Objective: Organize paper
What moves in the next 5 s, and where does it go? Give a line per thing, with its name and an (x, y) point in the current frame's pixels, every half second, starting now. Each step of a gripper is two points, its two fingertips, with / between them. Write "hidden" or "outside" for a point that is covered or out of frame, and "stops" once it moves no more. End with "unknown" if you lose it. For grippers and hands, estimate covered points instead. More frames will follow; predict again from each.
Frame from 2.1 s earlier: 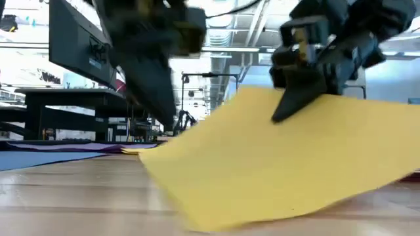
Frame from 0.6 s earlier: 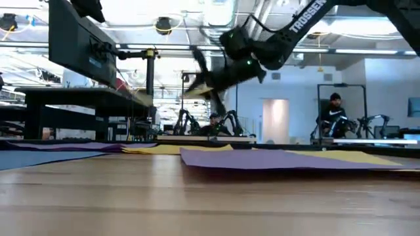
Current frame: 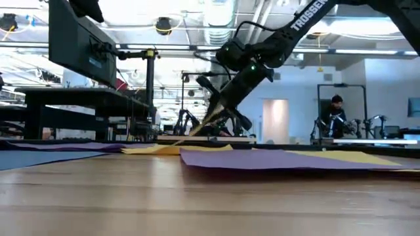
yellow paper sheet: (188, 136) (193, 137) (195, 136) (194, 136) (191, 142) (187, 148) (183, 149) stops
purple paper sheet: (285, 160) (285, 160) (285, 160) (285, 160) (285, 160) (285, 160) (285, 160) (285, 160) (282, 167) (278, 175) (273, 183)
left gripper: (100, 22)/(104, 20) (100, 22)/(104, 20) (101, 22)/(105, 20) (101, 22)/(105, 20) (101, 22)/(105, 20) (101, 22)/(105, 20) (101, 22)/(105, 20) (104, 21)/(109, 19) (131, 53)/(136, 51) (164, 94)/(169, 92) (196, 135)/(202, 132)
right gripper: (202, 123)/(205, 125) (207, 128)/(209, 131) (206, 130)/(209, 132) (206, 131)/(209, 134) (213, 132)/(219, 133) (219, 134)/(230, 133) (248, 109)/(256, 111) (263, 140)/(275, 142) (284, 144)/(295, 147) (308, 139)/(317, 142) (331, 134)/(339, 136)

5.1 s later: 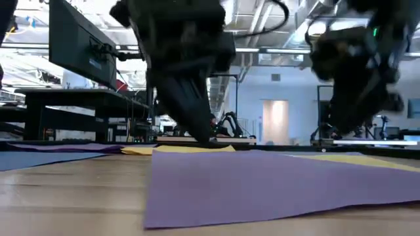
purple paper sheet: (272, 185) (278, 178) (286, 170) (297, 166) (266, 162) (199, 121) (133, 79) (97, 80) (101, 121) (102, 128) (97, 131)
yellow paper sheet: (315, 167) (330, 158) (341, 151) hidden hidden hidden (305, 169) stops
left gripper: (203, 143)/(208, 140) (210, 158)/(216, 155) (216, 170)/(223, 167) (214, 170)/(221, 166) (206, 168)/(212, 164) outside outside outside outside outside outside
right gripper: (336, 132)/(344, 135) (328, 130)/(339, 136) (316, 124)/(334, 136) (293, 117)/(327, 134) (287, 146)/(293, 147) (216, 95)/(220, 97) (145, 45)/(147, 47) (123, 49)/(124, 52) (127, 101)/(126, 104) (132, 111)/(130, 114) (124, 116)/(123, 119)

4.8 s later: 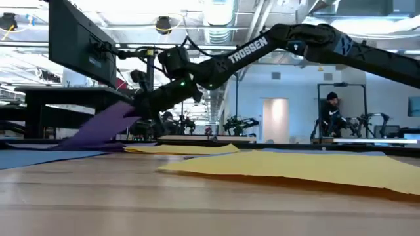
purple paper sheet: (98, 130) (96, 132) (96, 132) (96, 130) (97, 129) (97, 129) (99, 139) (96, 139) (85, 144) stops
right gripper: (125, 114)/(123, 117) (124, 118)/(123, 121) (123, 119)/(122, 121) (121, 115)/(120, 117) (125, 114)/(123, 117) (122, 115)/(121, 118) (132, 126)/(134, 130) (134, 125)/(139, 129) (137, 124)/(147, 131) (125, 134)/(132, 137) (117, 137)/(122, 137)

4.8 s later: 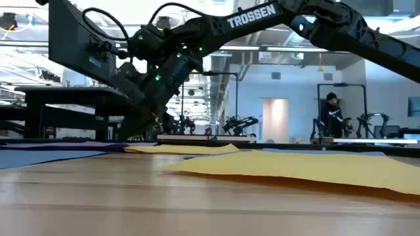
yellow paper sheet: (305, 169) (305, 169) (305, 169) (305, 169) (305, 169) (305, 169) (305, 169) (305, 169) (305, 169) (299, 174) (289, 178)
left gripper: outside outside outside outside outside outside outside (157, 42)/(157, 45) (234, 96)/(228, 108) (289, 123)/(282, 136) (285, 147)/(284, 152)
right gripper: (118, 139)/(123, 140) (115, 133)/(120, 134) (117, 142)/(123, 143) (112, 147)/(116, 149) (118, 122)/(123, 123) (176, 90)/(180, 91) (233, 59)/(237, 60) (297, 96)/(302, 97) (343, 144)/(350, 145) (353, 153)/(368, 158) (361, 157)/(370, 160)

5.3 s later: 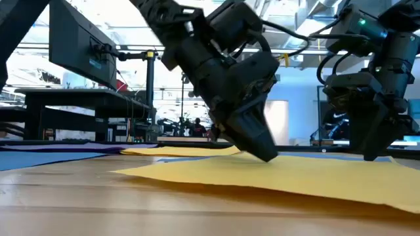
yellow paper sheet: (289, 176) (291, 174) (292, 172) (290, 169) (281, 170) (272, 172) (264, 170) (266, 157) (246, 134) (205, 120) (201, 127)
blue paper sheet: (289, 162) (290, 162) (292, 159) (295, 153) (294, 160) (294, 163) stops
left gripper: (268, 161)/(276, 155) (267, 162)/(275, 158) (266, 163)/(275, 159) (267, 163)/(276, 159) (267, 163)/(276, 159) (267, 163)/(277, 159) (262, 162)/(271, 158) (238, 134)/(244, 130) (185, 69)/(189, 65) (139, 33)/(143, 30) (137, 37)/(141, 35)
right gripper: (365, 159)/(371, 161) (359, 158)/(365, 160) (353, 156)/(358, 156) (349, 146)/(356, 145) (355, 117)/(371, 124) (353, 119)/(371, 126) (348, 148)/(359, 147) (347, 123)/(353, 122) (303, 82)/(308, 81) (243, 80)/(247, 79) (229, 99)/(233, 98)

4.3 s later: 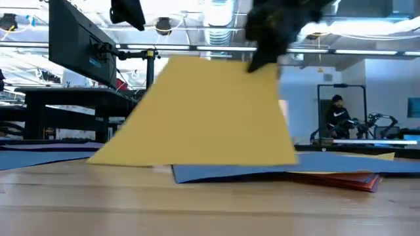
yellow paper sheet: (207, 117) (203, 124) (199, 131) (195, 137) (193, 137) (191, 137) (189, 138) (186, 143) (183, 148) (181, 149) (179, 149)
left gripper: (140, 31)/(144, 28) (138, 35)/(142, 33) (135, 40)/(139, 38) (133, 44)/(137, 42) (134, 44)/(138, 42) (134, 43)/(138, 41) (134, 43)/(138, 42) (133, 44)/(137, 42) (132, 44)/(135, 43) (131, 43)/(135, 41) (131, 41)/(135, 39)
right gripper: (248, 72)/(253, 71) (234, 91)/(239, 90) (221, 110)/(225, 109) (210, 125)/(214, 124) (210, 125)/(214, 123) (209, 124)/(213, 123) (213, 123)/(217, 122) (221, 122)/(225, 121) (230, 121)/(234, 120) (236, 118)/(240, 116) (242, 113)/(246, 112)

